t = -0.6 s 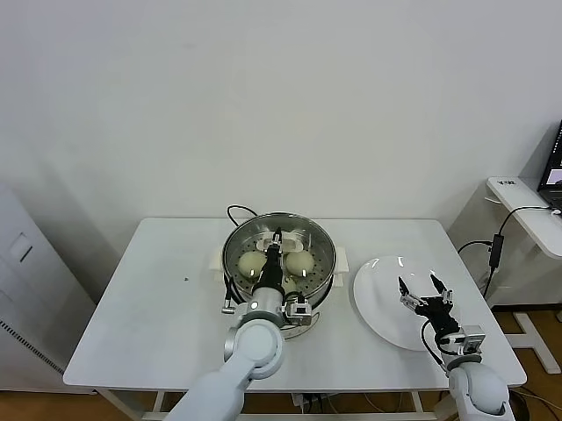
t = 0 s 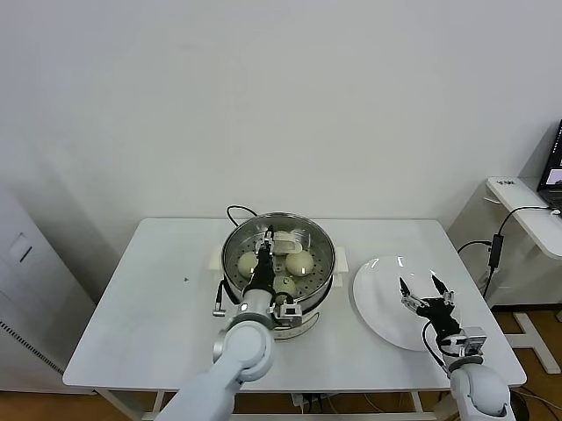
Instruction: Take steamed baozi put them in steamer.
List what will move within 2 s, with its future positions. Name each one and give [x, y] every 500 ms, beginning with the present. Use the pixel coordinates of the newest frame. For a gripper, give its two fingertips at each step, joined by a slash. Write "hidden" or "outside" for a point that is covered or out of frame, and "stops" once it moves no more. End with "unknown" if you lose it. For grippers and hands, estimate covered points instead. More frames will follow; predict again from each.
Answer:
robot's left gripper: [269, 229]/[269, 238] [272, 227]/[287, 256] [210, 211]/[244, 230] [165, 244]/[197, 252] [147, 265]/[179, 268]
robot's right gripper: [437, 275]/[406, 276] [441, 274]/[410, 275] [446, 269]/[414, 268] [452, 269]/[419, 268] [448, 272]/[415, 271]

